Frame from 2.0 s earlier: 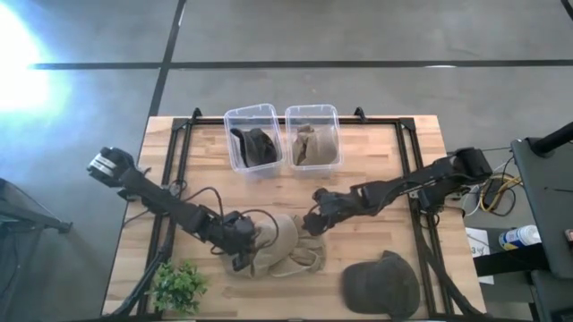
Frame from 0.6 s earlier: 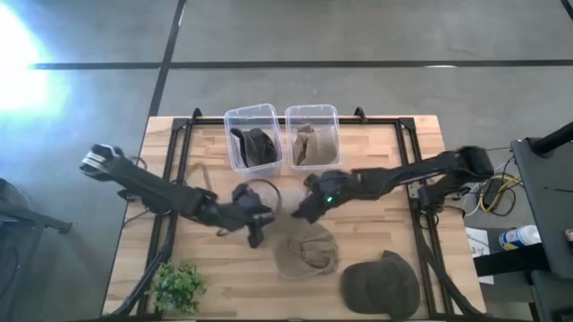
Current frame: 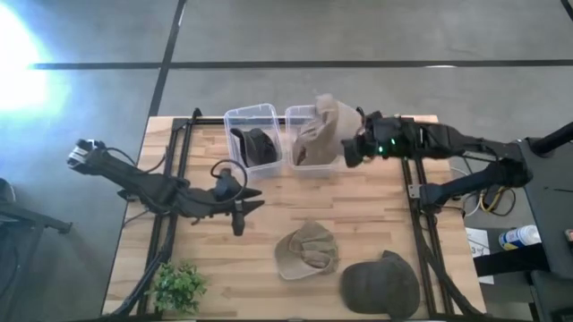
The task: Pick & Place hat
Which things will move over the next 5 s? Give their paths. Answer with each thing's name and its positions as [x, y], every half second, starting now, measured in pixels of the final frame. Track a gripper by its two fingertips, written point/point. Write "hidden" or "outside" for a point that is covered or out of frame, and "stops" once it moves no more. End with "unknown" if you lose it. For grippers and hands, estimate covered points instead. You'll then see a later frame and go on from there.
tan baseball cap: [333, 125] [321, 133] [314, 138] stops
tan baseball cap: [306, 250] [306, 250] [306, 250] [306, 250] [306, 250] [306, 250] [307, 250] [313, 251] [316, 219] [274, 165] [242, 134]
robot's left gripper: [261, 192]/[264, 200] [262, 195]/[265, 202] [256, 204]/[259, 210] [262, 213]/[264, 221] [285, 235]/[284, 244] [297, 263]/[296, 272] [297, 273]/[297, 281] [298, 270]/[298, 271] [303, 246]/[303, 246] [273, 192]/[273, 192] [220, 170]/[220, 171]
robot's right gripper: [341, 144]/[341, 144] [324, 141]/[324, 141] [315, 140]/[319, 139] [326, 126]/[332, 123] [356, 142]/[362, 138] [367, 163]/[373, 158] [366, 165]/[372, 159] [366, 165]/[372, 158] [365, 171]/[371, 164] [353, 172]/[358, 166] [309, 179]/[305, 174]

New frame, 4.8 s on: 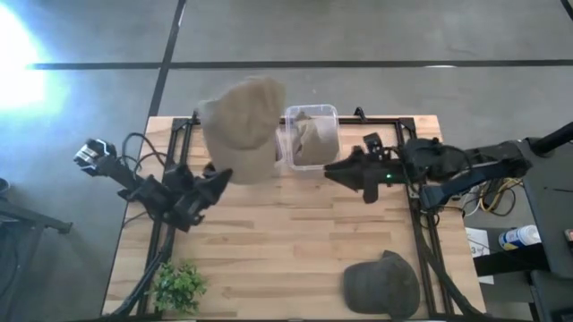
tan baseball cap: [243, 130] [242, 141] [251, 149] [266, 156] [267, 145] [281, 141] [298, 138] [315, 135] [312, 140] [323, 140] [339, 138]
clear plastic bin: [313, 140] [313, 140] [313, 140] [313, 140] [313, 140] [313, 140] [313, 140] [313, 140] [315, 144] [324, 142] [338, 136]
robot's left gripper: [230, 168]/[230, 168] [225, 181]/[225, 182] [230, 186]/[229, 187] [242, 187]/[241, 188] [258, 174]/[258, 180] [251, 165]/[261, 174] [253, 177]/[263, 187] [253, 173]/[264, 183] stops
robot's right gripper: [325, 174]/[325, 169] [290, 184]/[285, 180] [287, 181]/[278, 175] [286, 183]/[280, 179] [284, 176]/[284, 176] [298, 135]/[298, 135] [323, 146]/[324, 146] [325, 145]/[326, 145] [312, 148]/[313, 148] [326, 132]/[327, 133] [342, 125]/[343, 125]

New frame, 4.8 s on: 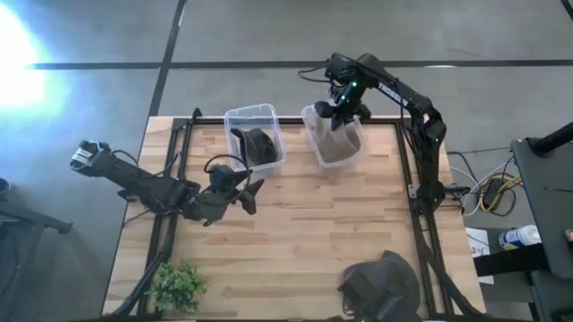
tan baseball cap: [335, 140] [344, 136] [354, 133] [359, 130] [357, 130] [355, 130] [355, 128] [355, 125] [353, 132] [351, 139] [337, 145]
clear plastic bin: [334, 137] [343, 135] [353, 134] [357, 133] [355, 132] [353, 132] [354, 131] [355, 130] [350, 134] [345, 139] [332, 143]
robot's right gripper: [334, 131]/[335, 131] [343, 124]/[344, 124] [346, 120]/[350, 119] [360, 106]/[371, 101] [362, 149]/[369, 141] [357, 162]/[364, 154] [355, 151]/[363, 143] [363, 154]/[369, 145] [366, 167]/[367, 165] [332, 157]/[335, 157] [311, 160]/[317, 160]

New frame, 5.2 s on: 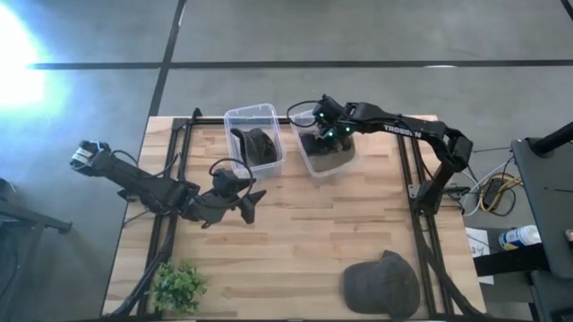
robot's left gripper: [256, 179]/[265, 189] [240, 171]/[251, 179] [202, 142]/[216, 143] [198, 125]/[211, 124] [205, 125]/[217, 124] [225, 125]/[234, 125] [226, 132]/[235, 134] [226, 132]/[236, 135] [225, 135]/[234, 138] [220, 137]/[229, 140] [218, 139]/[228, 142]
robot's right gripper: [307, 157]/[315, 156] [321, 138]/[329, 136] [352, 117]/[362, 116] [358, 118]/[367, 117] [358, 117]/[367, 116] [354, 126]/[362, 125] [352, 137]/[360, 135] [356, 154]/[364, 151] [348, 155]/[356, 151] [343, 146]/[351, 143] [349, 171]/[356, 167]

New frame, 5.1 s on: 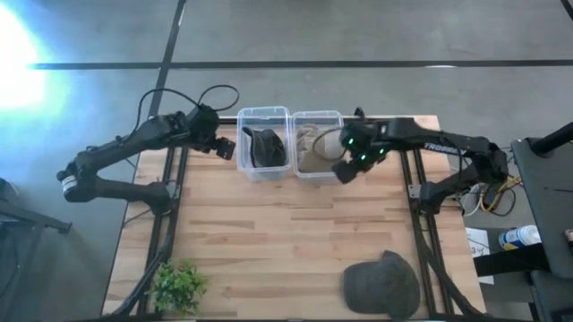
black baseball cap: [381, 286] [381, 286] [381, 286] [381, 286] [380, 286] [364, 275] [328, 244] [314, 241] [303, 237] [299, 221] [283, 180]
robot's left gripper: [220, 142]/[230, 146] [228, 157]/[237, 162] [238, 167]/[245, 174] [261, 199]/[263, 210] [267, 216]/[269, 226] [260, 225]/[263, 236] [264, 226]/[269, 228] [274, 224]/[281, 225] [276, 228]/[283, 229] [285, 230]/[286, 230] [270, 194]/[270, 194]
robot's right gripper: [343, 176]/[350, 172] [326, 186]/[334, 182] [323, 187]/[330, 182] [366, 239]/[373, 232] [395, 301]/[402, 294] [363, 290]/[369, 283] [325, 250]/[330, 245] [308, 250]/[313, 245] [296, 251]/[301, 245] [294, 245]/[298, 240] [304, 198]/[307, 191]

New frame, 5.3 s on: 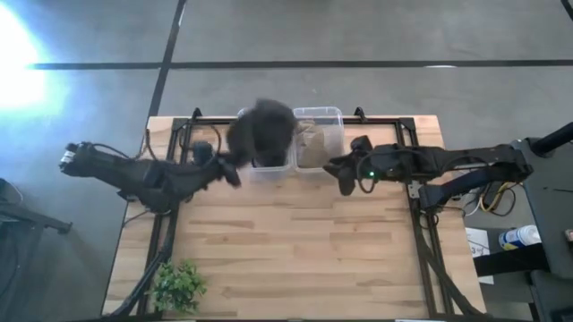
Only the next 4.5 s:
robot's left gripper: [244, 150]/[244, 150] [246, 145]/[246, 145] [254, 129]/[254, 129] [262, 140]/[263, 139] [254, 130]/[261, 130] [236, 119]/[242, 122] [235, 161]/[233, 169] [215, 177]/[210, 186] [218, 183]/[213, 190] [226, 194]/[222, 201]
robot's right gripper: [323, 168]/[328, 162] [325, 169]/[332, 163] [325, 167]/[332, 161] [326, 166]/[332, 160] [325, 166]/[331, 161] [335, 158]/[340, 150] [356, 168]/[358, 160] [368, 180]/[369, 174] [367, 187]/[369, 180] [364, 196]/[367, 189]

